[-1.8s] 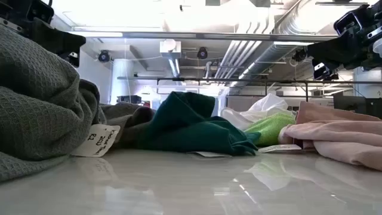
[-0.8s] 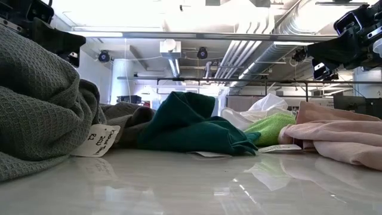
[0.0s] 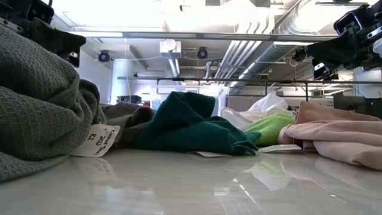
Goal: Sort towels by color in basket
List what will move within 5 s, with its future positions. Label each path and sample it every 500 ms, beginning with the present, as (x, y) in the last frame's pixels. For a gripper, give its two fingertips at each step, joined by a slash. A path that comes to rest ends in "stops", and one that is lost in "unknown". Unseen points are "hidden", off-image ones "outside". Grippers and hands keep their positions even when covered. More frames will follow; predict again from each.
white towel: (258, 116) (258, 116) (258, 116) (258, 116) (258, 117) (256, 121) (254, 108) (225, 47) (203, 50) (196, 89) (193, 109)
robot's left gripper: (85, 41)/(85, 41) (85, 40)/(85, 40) (92, 28)/(92, 28) (93, 28)/(93, 28) (95, 21)/(95, 21) (99, 28)/(99, 28) (100, 31)/(100, 31) (94, 13)/(94, 13) (90, 6)/(90, 6) (90, 9)/(90, 9) (92, 16)/(92, 16)
robot's right gripper: (306, 50)/(306, 50) (306, 50)/(306, 50) (301, 33)/(301, 33) (276, 21)/(276, 21) (251, 79)/(255, 83) (255, 135)/(259, 134) (253, 105)/(254, 105) (231, 14)/(231, 15) (199, 18)/(199, 18) (185, 79)/(188, 81) (182, 62)/(187, 69)

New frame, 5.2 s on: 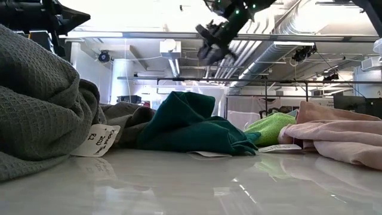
dark gray towel: (123, 126) (123, 126) (123, 126) (123, 126) (123, 126) (123, 126) (135, 107) (148, 89) (166, 79) (193, 81) (207, 75)
robot's left gripper: (92, 16)/(92, 16) (93, 19)/(93, 19) (93, 18)/(93, 18) (96, 23)/(96, 23) (109, 39)/(109, 39) (115, 93)/(120, 89) (121, 130)/(130, 130) (138, 102)/(138, 102) outside outside outside
robot's right gripper: (201, 62)/(207, 66) (211, 83)/(218, 84) (197, 109)/(205, 110) (193, 71)/(200, 74) (196, 24)/(203, 30) (262, 16)/(267, 19) (261, 20)/(268, 30) (242, 22)/(248, 30) outside outside outside

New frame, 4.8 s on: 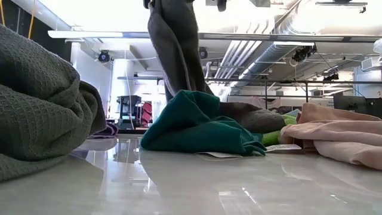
dark gray towel: (203, 81) (212, 67) hidden (368, 8) hidden (370, 2) hidden hidden hidden hidden hidden

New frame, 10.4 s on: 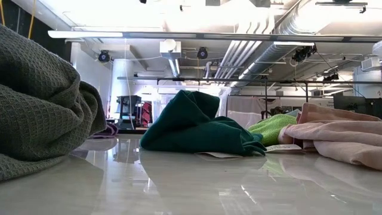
dark teal towel: (201, 127) (201, 132) (202, 136) (208, 106) hidden hidden hidden hidden hidden hidden hidden
robot's right gripper: outside (221, 42)/(221, 58) (197, 138)/(202, 142) (191, 75)/(193, 76) outside outside outside outside outside outside outside

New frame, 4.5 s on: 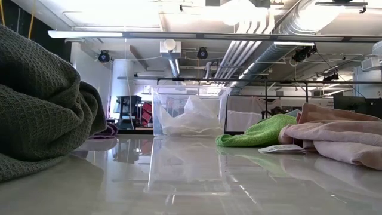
gray waffle-weave towel: (41, 105) (41, 105) (41, 105) (41, 105) (41, 105) (41, 106) (42, 109) (44, 115) (71, 125) (131, 85) (151, 40)
robot's left gripper: outside outside outside outside outside outside outside (15, 98)/(3, 81) (79, 145)/(82, 142) (159, 63)/(160, 63) outside

